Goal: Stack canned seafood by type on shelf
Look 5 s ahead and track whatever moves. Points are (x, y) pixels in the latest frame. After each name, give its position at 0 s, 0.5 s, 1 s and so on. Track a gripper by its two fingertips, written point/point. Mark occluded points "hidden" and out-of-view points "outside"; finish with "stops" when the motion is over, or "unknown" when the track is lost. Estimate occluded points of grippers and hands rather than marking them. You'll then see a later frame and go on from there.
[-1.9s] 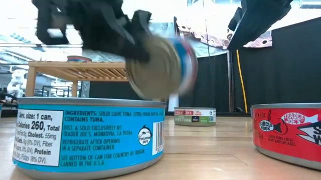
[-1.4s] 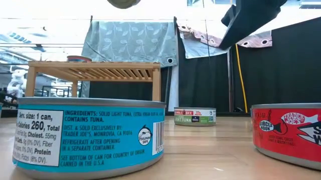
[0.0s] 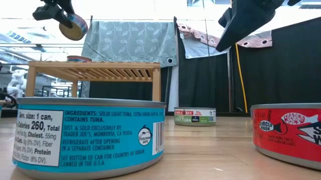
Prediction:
blue and pink can: (74, 27) (78, 36) (82, 44) (81, 48) (79, 49) stops
robot's left gripper: (76, 20)/(71, 27) (80, 27)/(77, 34) (84, 39)/(80, 44) (84, 43)/(80, 49) (87, 44)/(81, 52) (86, 38)/(84, 45) (85, 15)/outside (94, 2)/outside outside (119, 10)/outside (132, 7)/outside
robot's right gripper: (218, 51)/(218, 51) (213, 51)/(213, 51) (213, 51)/(213, 51) (214, 51)/(214, 51) (214, 52)/(214, 52) (216, 52)/(216, 52) (210, 46)/(210, 46) (213, 41)/(213, 41) outside outside outside

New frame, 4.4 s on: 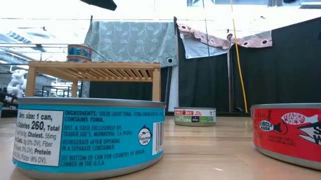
robot's left gripper: (116, 8)/outside (130, 8)/outside (133, 2)/outside (133, 1)/outside outside outside outside outside (149, 7)/outside outside outside

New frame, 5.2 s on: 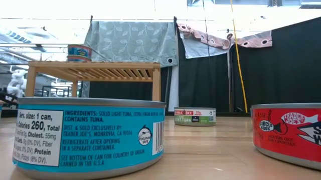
blue and pink can: hidden hidden hidden hidden hidden hidden (89, 1) (86, 17) (82, 35) (82, 36) (82, 37)
robot's left gripper: outside outside outside outside outside outside outside (81, 15)/(80, 23) (80, 30)/(77, 38) (78, 31)/(74, 44) (76, 33)/(74, 42)

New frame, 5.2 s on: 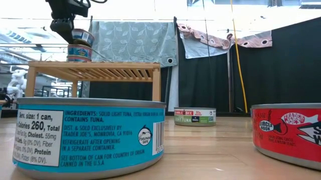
blue and pink can: (80, 51) (77, 50) (74, 49) stops
blue and pink can: (82, 38) (78, 38) (74, 37) stops
robot's left gripper: (73, 35)/(71, 44) (66, 33)/(64, 40) (66, 34)/(63, 40) (72, 9)/(70, 1) outside outside (111, 2)/outside (133, 30)/(127, 29) (137, 33)/(131, 33) (163, 48)/(157, 50) (168, 55)/(163, 58)
robot's right gripper: outside outside outside outside (214, 2)/(217, 8) (196, 15)/(202, 28) (199, 31)/(205, 41) (217, 70)/(216, 69) (214, 96)/(214, 96) stops

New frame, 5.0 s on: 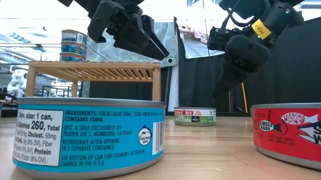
green Bumble Bee tuna can: (195, 116) (194, 116) (192, 116) (197, 116) (199, 116) (201, 116) (198, 116) (214, 103) (206, 102) stops
robot's left gripper: (168, 55)/(163, 58) (168, 56)/(163, 59) (167, 57)/(162, 60) (167, 57)/(162, 60) (167, 57)/(162, 61) (167, 57)/(162, 60) (167, 57)/(162, 60) (168, 56)/(163, 59) (173, 68)/(169, 73) (171, 55)/(163, 62) (179, 45)/(171, 56)
robot's right gripper: (214, 98)/(214, 98) (215, 100)/(215, 100) (213, 111)/(213, 111) (215, 107)/(215, 107) (213, 102)/(213, 102) (224, 106)/(224, 106) (224, 114)/(224, 114) (236, 124)/(236, 124) (238, 109)/(238, 109) (224, 96)/(224, 96) (208, 89)/(208, 89)

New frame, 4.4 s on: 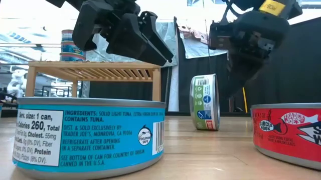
robot's left gripper: (172, 57)/(164, 63) (176, 48)/(168, 59) (193, 35)/(187, 46) (191, 31)/(188, 42) (190, 45)/(177, 61) (189, 47)/(177, 60) (194, 72)/(184, 90) (200, 69)/(191, 88) (201, 75)/(194, 86) (198, 79)/(193, 86) (196, 82)/(193, 85)
robot's right gripper: (227, 98)/(227, 98) (209, 90)/(209, 90) (232, 80)/(232, 80) (261, 67)/(261, 67) (234, 46)/(234, 46) (225, 84)/(225, 84) (212, 90)/(212, 90) (202, 95)/(202, 95) (197, 90)/(197, 90) (205, 85)/(205, 85) (211, 54)/(211, 54)

